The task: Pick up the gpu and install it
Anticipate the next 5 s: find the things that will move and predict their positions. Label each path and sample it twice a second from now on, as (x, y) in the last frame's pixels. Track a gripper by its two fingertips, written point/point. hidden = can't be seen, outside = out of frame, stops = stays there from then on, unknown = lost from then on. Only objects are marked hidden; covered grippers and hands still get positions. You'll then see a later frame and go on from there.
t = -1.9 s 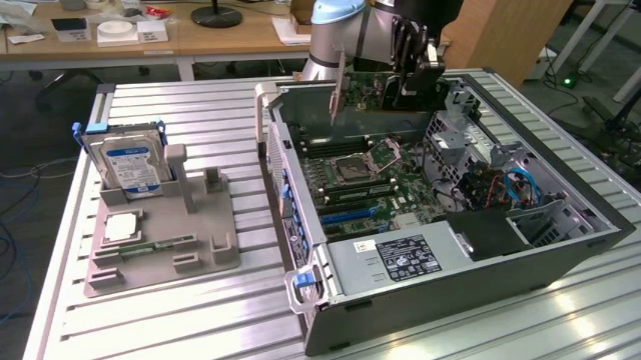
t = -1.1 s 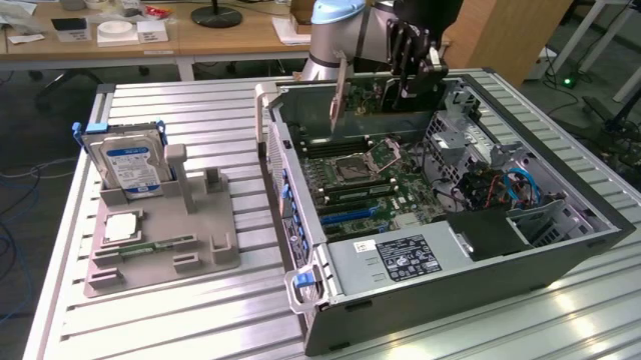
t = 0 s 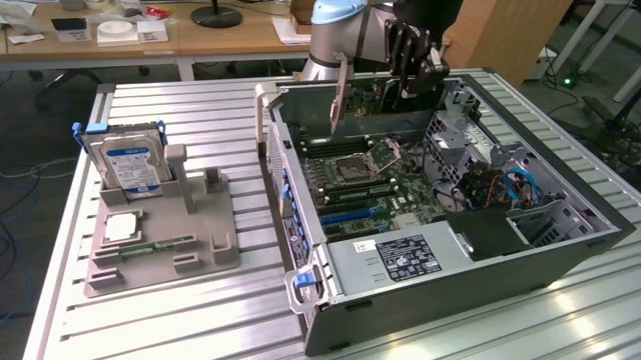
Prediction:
green and black graphics card: (389, 96) (388, 97) (387, 100) (385, 102) (384, 104) (384, 106) (382, 112) (380, 117) (377, 122) (374, 127) (371, 131)
gripper: (394, 100)/(399, 107) (394, 100)/(399, 108) (392, 103)/(397, 111) (390, 106)/(395, 114) (390, 108)/(395, 116) (389, 110)/(394, 118) (389, 116)/(394, 124) (387, 120)/(392, 128) (385, 124)/(390, 132) (382, 128)/(387, 136) (381, 132)/(386, 140)

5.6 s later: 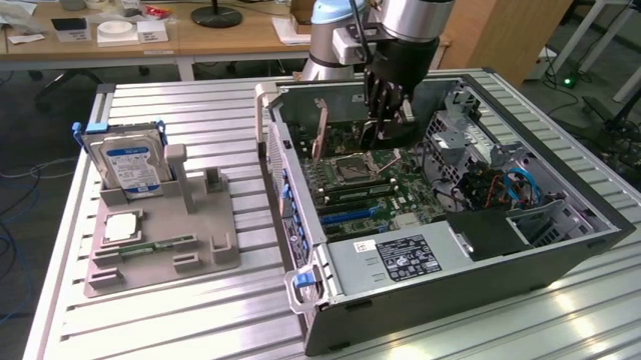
green and black graphics card: (368, 137) (367, 142) (366, 147) (365, 151) (363, 156) (362, 162) (361, 166) (360, 168) (360, 171) (358, 174) (357, 175)
gripper: (372, 138)/(377, 146) (373, 144)/(377, 152) (374, 150)/(378, 158) (373, 153)/(377, 161) (373, 159)/(377, 168) (373, 165)/(377, 174) (370, 169)/(374, 178) (369, 172)/(373, 181) (367, 176)/(371, 185) (365, 180)/(369, 189) (364, 183)/(368, 192)

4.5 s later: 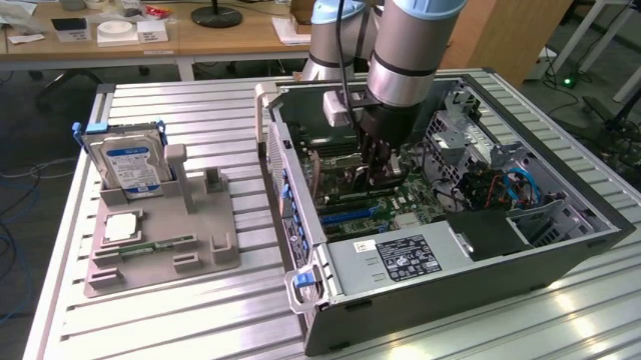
green and black graphics card: (358, 174) (357, 175) (357, 176) (358, 178) (357, 179) (356, 182) (356, 184) (355, 187) (354, 190) (353, 192) (351, 194)
gripper: (365, 180)/(369, 189) (364, 183)/(368, 192) (364, 183)/(368, 192) (365, 185)/(369, 194) (365, 187)/(369, 196) (364, 189)/(368, 198) (364, 192)/(368, 201) (362, 193)/(366, 202) (361, 195)/(365, 204) stops

